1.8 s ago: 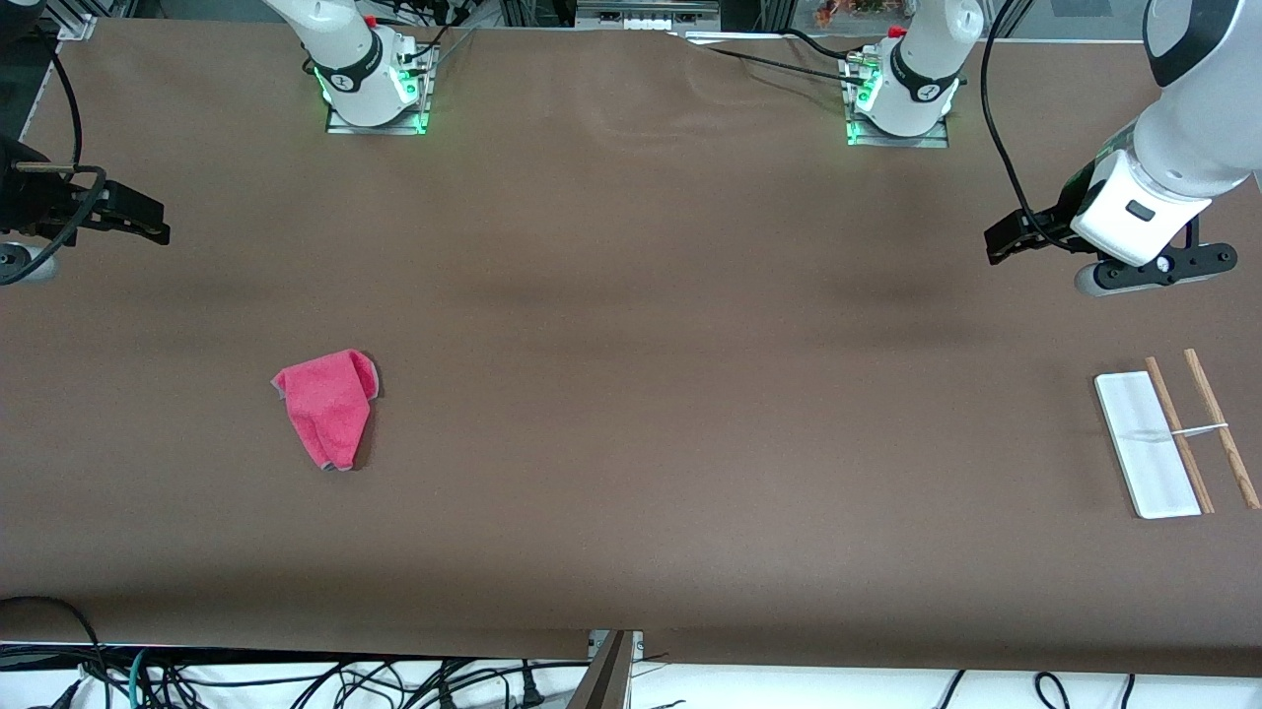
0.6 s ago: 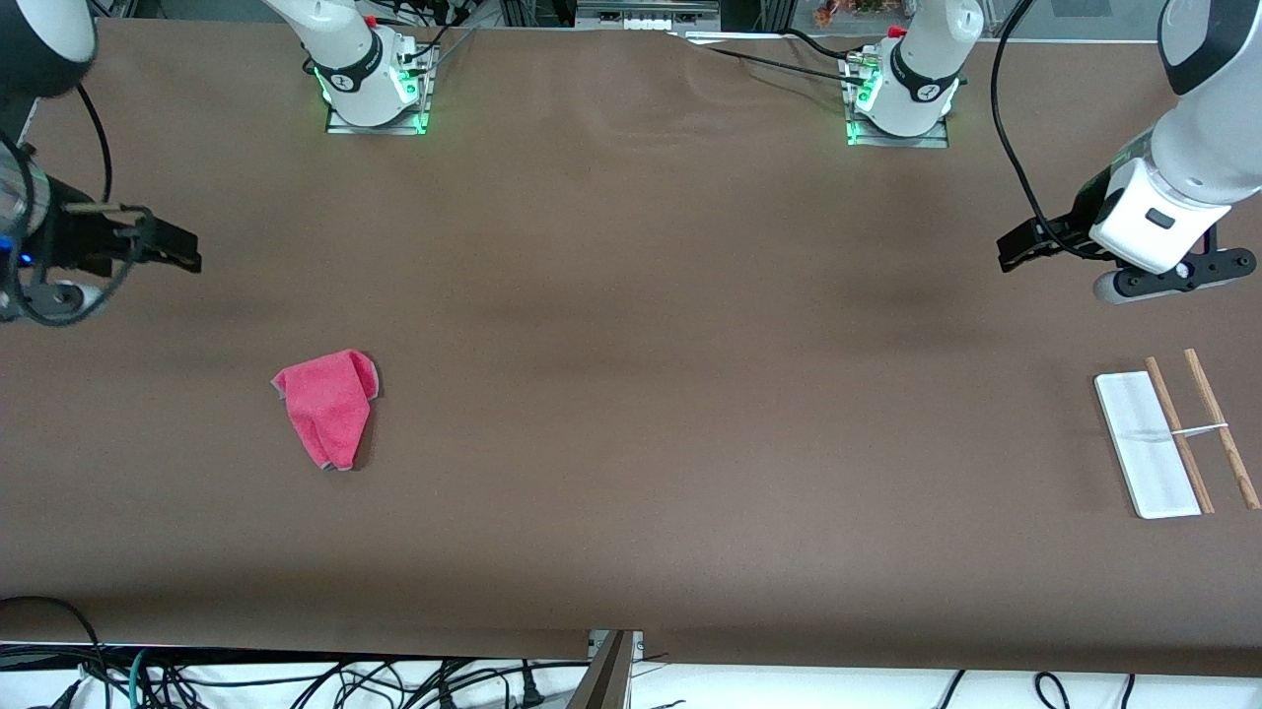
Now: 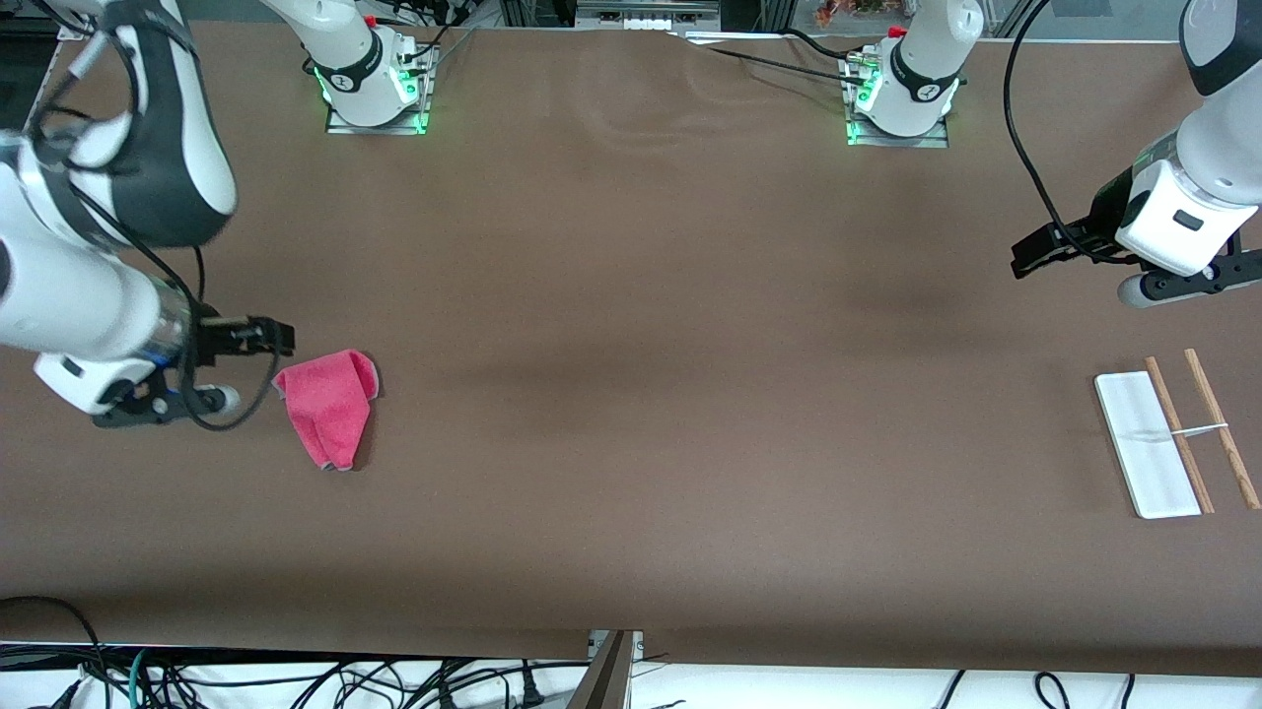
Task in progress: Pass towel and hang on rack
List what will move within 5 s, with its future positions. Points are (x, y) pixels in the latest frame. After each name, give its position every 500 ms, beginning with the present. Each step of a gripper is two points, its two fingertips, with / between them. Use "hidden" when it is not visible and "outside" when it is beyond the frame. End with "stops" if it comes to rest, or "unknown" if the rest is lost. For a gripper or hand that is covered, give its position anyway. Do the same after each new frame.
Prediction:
pink and grey towel: (329, 404) (329, 404) (329, 404) (329, 404) (329, 404) (329, 404) (329, 404) (329, 404) (331, 407) (331, 417) (442, 403)
robot's right gripper: (217, 359)/(287, 351) (310, 417)/(370, 405) (349, 404)/(404, 399) (362, 393)/(414, 391) (364, 387)/(416, 385) (363, 377)/(415, 376) (355, 379)/(406, 378) (364, 379)/(400, 378) (374, 380)/(379, 380) (362, 389)/(363, 389) (399, 369)/(400, 369)

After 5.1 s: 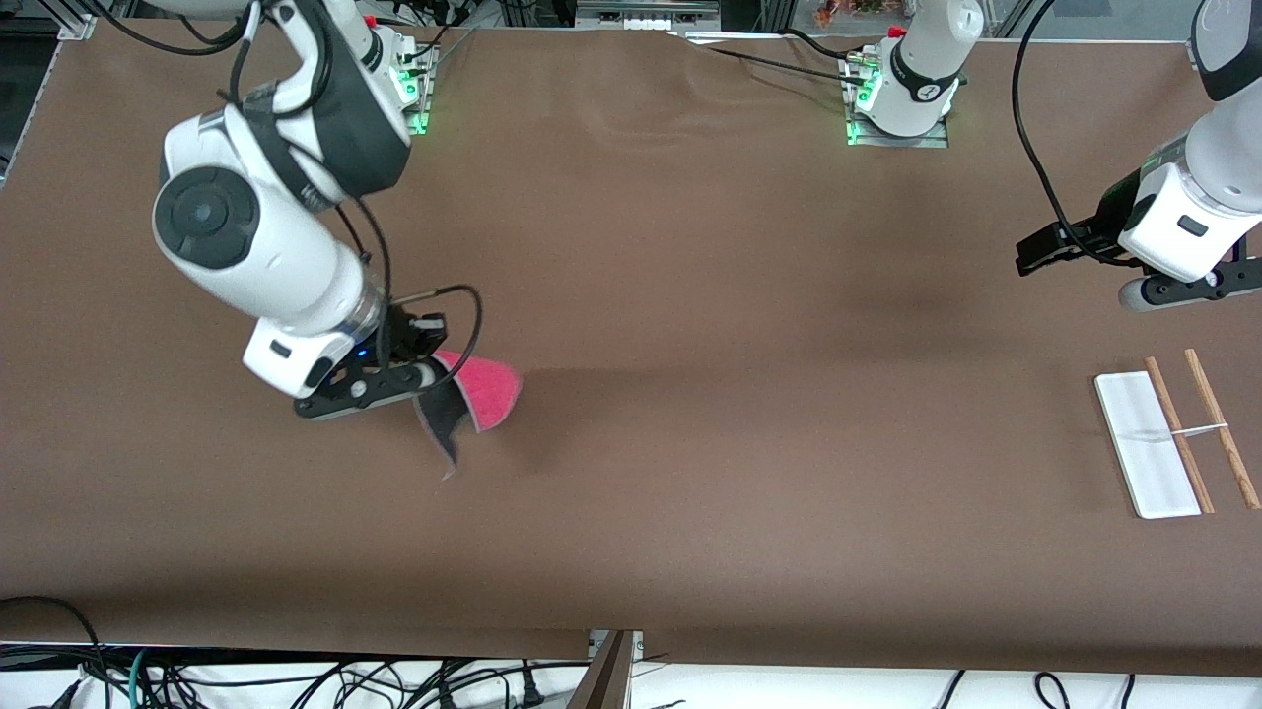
pink and grey towel: (467, 400) (527, 388) (622, 353) (677, 333) stops
robot's left gripper: (1021, 267)/(1094, 254) (1026, 267)/(1098, 256) (986, 306)/(1054, 310) (894, 349)/(952, 372) (803, 346)/(853, 390) (735, 310)/(776, 361) (696, 297)/(733, 351) (683, 306)/(720, 359) stops
robot's right gripper: (417, 362)/(418, 362) (532, 325)/(533, 325) (639, 283)/(640, 283) (671, 278)/(672, 277) stops

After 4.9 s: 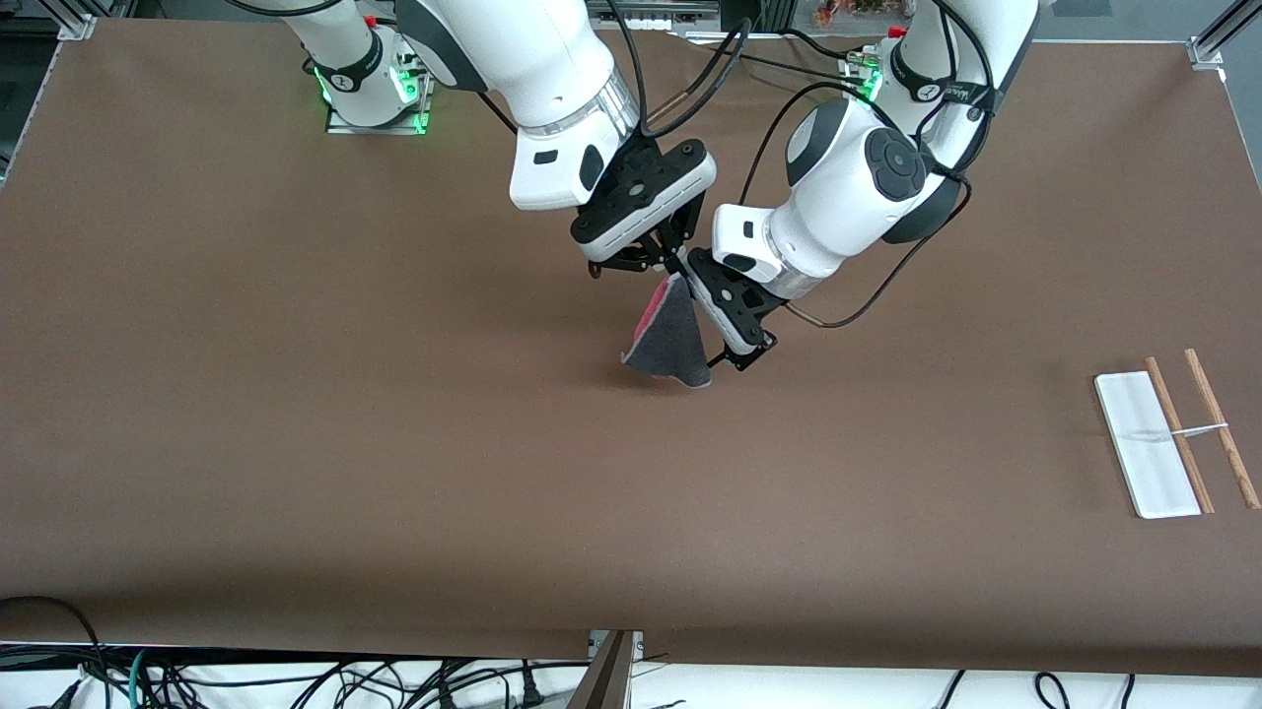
pink and grey towel: (668, 339) (668, 339) (669, 339) (669, 339) (670, 339) (668, 338) (665, 337) (668, 337) (668, 340) (670, 342) (700, 359)
robot's left gripper: (676, 310)/(710, 359) (675, 310)/(710, 359) (676, 309)/(711, 361) (685, 306)/(719, 360) (691, 302)/(724, 355) (682, 293)/(714, 347) (671, 289)/(701, 338) (673, 302)/(688, 328) (683, 318)/(684, 320) (695, 327)/(695, 328) (706, 331)/(707, 333)

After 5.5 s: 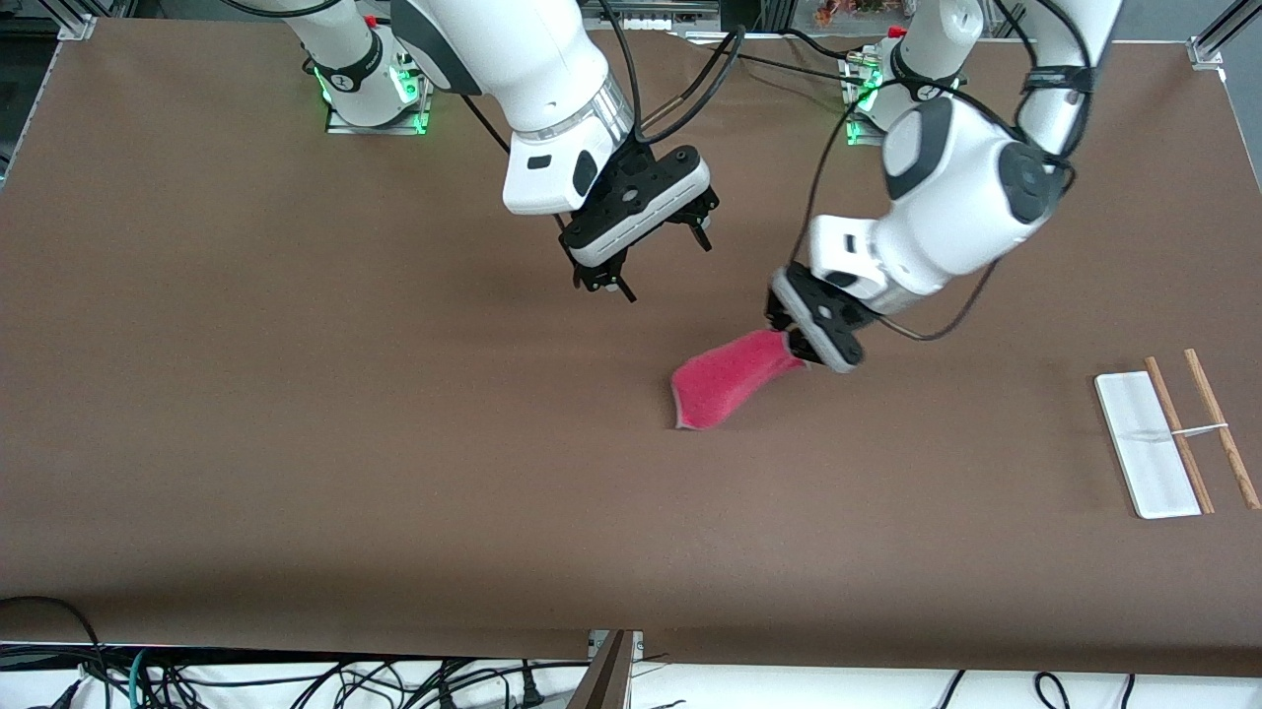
pink and grey towel: (732, 376) (869, 399) (1010, 416) (1153, 423) (1182, 420) (1181, 417) (1175, 413) stops
robot's left gripper: (763, 343)/(764, 345) (893, 374)/(894, 376) (1068, 393)/(1069, 395) (1204, 408)/(1205, 410) outside outside outside outside outside outside outside
robot's right gripper: (634, 296)/(701, 251) (536, 316)/(609, 279) (388, 325)/(465, 304) (221, 320)/(299, 319) (78, 274)/(156, 292) (21, 239)/(105, 246) (54, 242)/(139, 244) (62, 244)/(145, 246) stops

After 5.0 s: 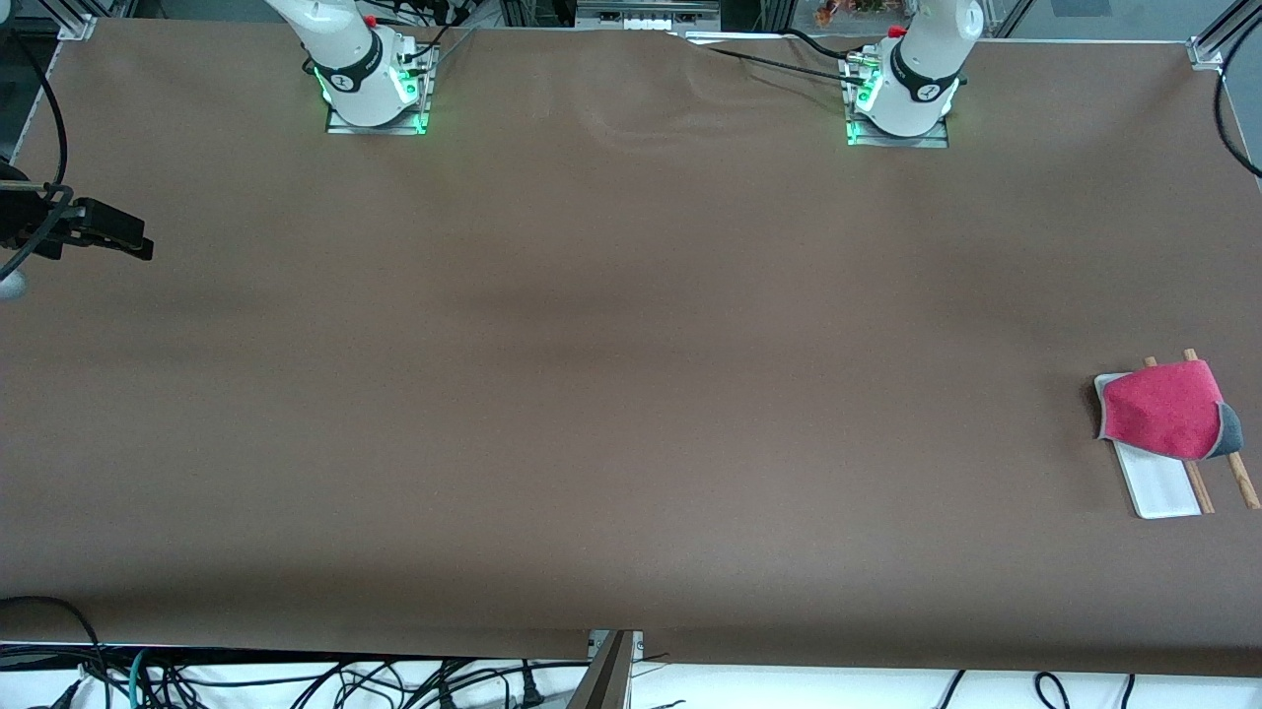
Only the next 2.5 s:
robot's left gripper: outside (1129, 291)/(1217, 302) (1057, 271)/(1137, 266) (1086, 253)/(1155, 242) (1094, 217)/(1161, 206) (1059, 242)/(1132, 231)

